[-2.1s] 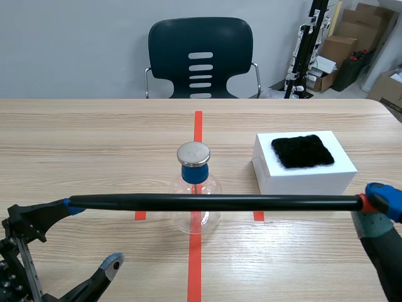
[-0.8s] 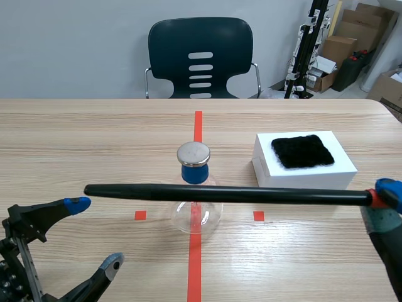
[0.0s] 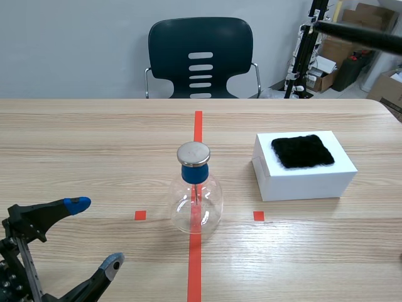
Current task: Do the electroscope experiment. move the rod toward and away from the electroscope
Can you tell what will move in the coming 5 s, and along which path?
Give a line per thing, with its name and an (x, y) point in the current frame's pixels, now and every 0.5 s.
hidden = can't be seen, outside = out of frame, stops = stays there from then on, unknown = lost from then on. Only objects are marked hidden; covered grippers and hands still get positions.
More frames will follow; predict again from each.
black rod with red end: (359, 36) (393, 52) (378, 20) (319, 50) (286, 96) (281, 113) (277, 97) (318, 49) (338, 65) (350, 98) (354, 111)

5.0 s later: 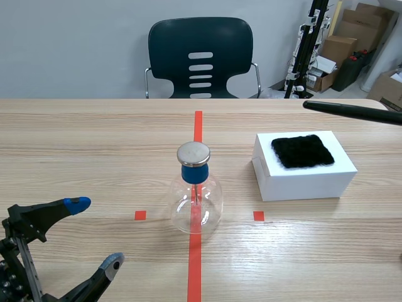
black rod with red end: (354, 111) (354, 111) (354, 111) (354, 111) (349, 121) (324, 164) (313, 183) (301, 202) (296, 210) stops

